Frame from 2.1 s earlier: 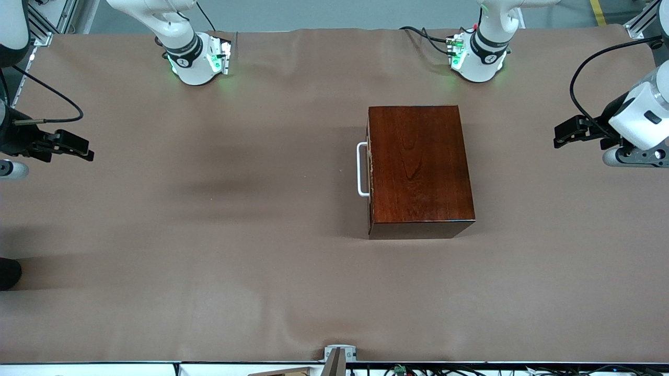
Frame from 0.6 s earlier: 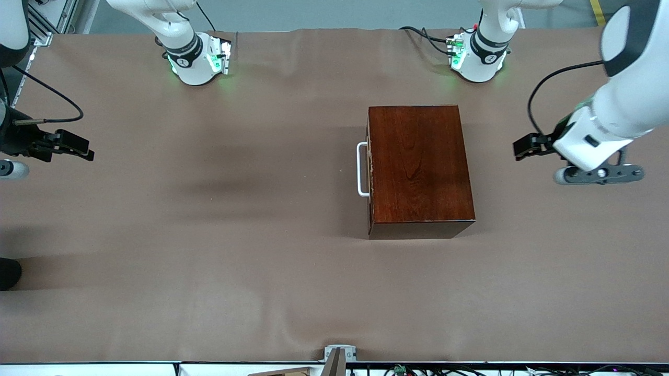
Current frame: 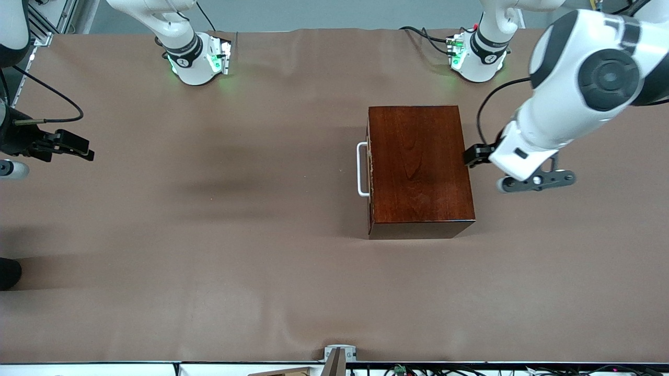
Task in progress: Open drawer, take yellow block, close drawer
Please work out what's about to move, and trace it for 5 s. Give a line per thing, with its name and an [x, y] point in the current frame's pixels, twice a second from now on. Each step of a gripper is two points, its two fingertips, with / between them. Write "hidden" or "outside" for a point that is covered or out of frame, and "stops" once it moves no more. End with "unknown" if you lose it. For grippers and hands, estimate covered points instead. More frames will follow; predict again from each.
wooden drawer with white handle: [412, 170] [412, 170] [412, 170] [412, 170] [412, 170] [412, 170] [411, 171] [410, 171] [405, 171] [396, 171] [392, 171]
robot's left gripper: [472, 164]/[511, 160] [437, 169]/[474, 162] [411, 174]/[447, 166] [375, 174]/[409, 165] [334, 170]/[366, 164] [330, 167]/[360, 163] [331, 167]/[360, 164] [332, 169]/[360, 166] [325, 173]/[353, 168] [314, 173]/[343, 168] [311, 172]/[339, 169]

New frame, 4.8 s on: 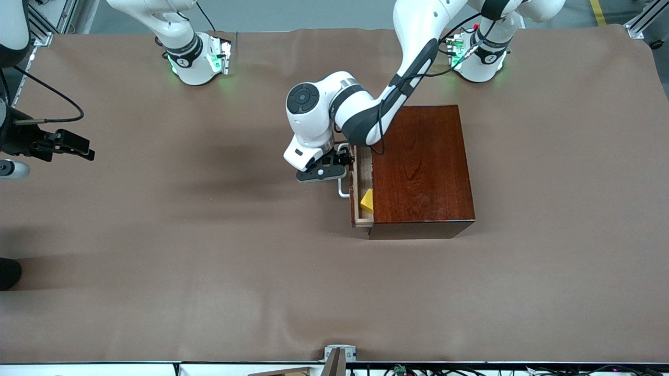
wooden drawer with white handle: [394, 171] [387, 171] [382, 172] [377, 172] [368, 172] [356, 173] stops
yellow block: [370, 200] [362, 200] [358, 201] [354, 202] [344, 202] [332, 202] stops
robot's left gripper: [312, 173]/[341, 169] [305, 172]/[334, 168] [297, 172]/[326, 169] [294, 172]/[323, 169] [284, 171]/[314, 170] [270, 167]/[299, 169] [265, 170]/[296, 171] [270, 177]/[303, 177] [331, 214]/[364, 205] [418, 240]/[450, 225] [476, 234]/[510, 222]
robot's right gripper: [53, 157]/[92, 156] [53, 157]/[92, 156] [53, 157]/[92, 156] [53, 157]/[92, 156] [53, 157]/[92, 156] [53, 157]/[92, 156] [53, 157]/[92, 156] [54, 157]/[93, 156] [94, 154]/[130, 158] [206, 143]/[231, 165] [287, 148]/[299, 179]

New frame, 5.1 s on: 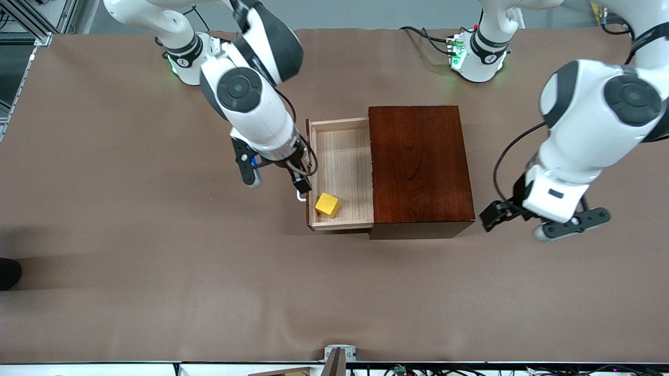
yellow block: [327, 205] [327, 205] [327, 205] [326, 206] [326, 206] [325, 207] [324, 203] [311, 191] [253, 184] [203, 186] [205, 189]
robot's left gripper: [488, 228]/[523, 218] [532, 193]/[572, 193] [545, 155]/[588, 155] [550, 139]/[594, 140] [560, 139]/[604, 138] [558, 142]/[601, 141] stops
robot's right gripper: [296, 155]/[307, 186] [324, 172]/[337, 199] [321, 185]/[341, 206] [317, 188]/[337, 208] [318, 191]/[338, 211] [324, 199]/[338, 212] [324, 195]/[336, 206] [324, 175]/[335, 189] [250, 172]/[266, 184] [188, 175]/[206, 180] [196, 186]/[213, 185]

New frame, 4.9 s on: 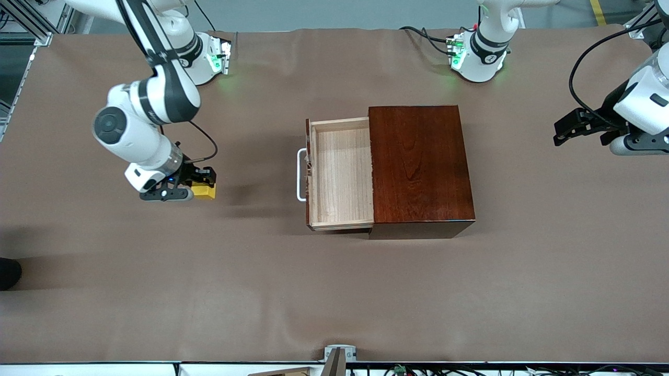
yellow block: [205, 189] [205, 186] [205, 183] [205, 179] [211, 176] stops
robot's left gripper: [557, 143]/[600, 142] [557, 143]/[600, 142] [557, 143]/[600, 142] [553, 145]/[596, 145] [508, 160]/[547, 156] [458, 164]/[494, 154] [409, 168]/[441, 150] [339, 161]/[365, 141] [309, 170]/[325, 144] [295, 178]/[302, 150] [301, 182]/[302, 155]
robot's right gripper: [194, 185]/[211, 184] [193, 190]/[209, 188] [194, 178]/[209, 177] [194, 175]/[209, 174] [202, 173]/[217, 172] [193, 172]/[218, 171] [122, 174]/[148, 177] [59, 164]/[96, 168] [44, 156]/[84, 159] stops

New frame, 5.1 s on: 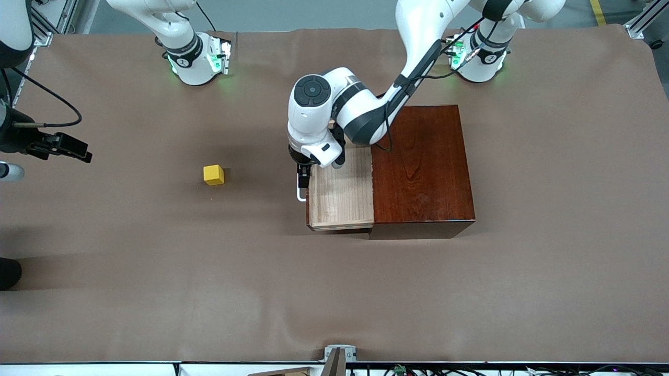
wooden drawer with white handle: [352, 174] [352, 174] [352, 174] [356, 171] [370, 171] [385, 171] [399, 171] [407, 171] stops
robot's left gripper: [302, 184]/[301, 156] [301, 184]/[301, 157] [302, 186]/[302, 159] [306, 183]/[307, 156] [319, 186]/[321, 159] [333, 187]/[333, 159] [348, 192]/[347, 164] [358, 190]/[356, 162] [368, 187]/[364, 159] [367, 186]/[364, 158] [357, 180]/[354, 151]

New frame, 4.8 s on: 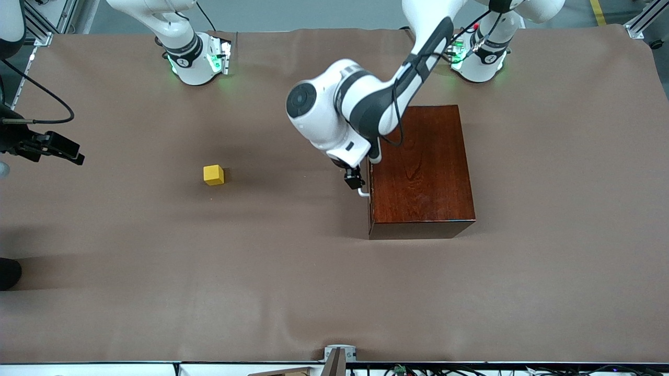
robot's left gripper: [361, 183]/[358, 155] [379, 190]/[372, 160] [456, 232]/[442, 198] [527, 245]/[512, 207] [558, 217]/[553, 179] [568, 173]/[578, 140] [560, 157]/[585, 135] [573, 153]/[609, 141] [576, 139]/[619, 140] [578, 133]/[622, 135] [572, 134]/[615, 135]

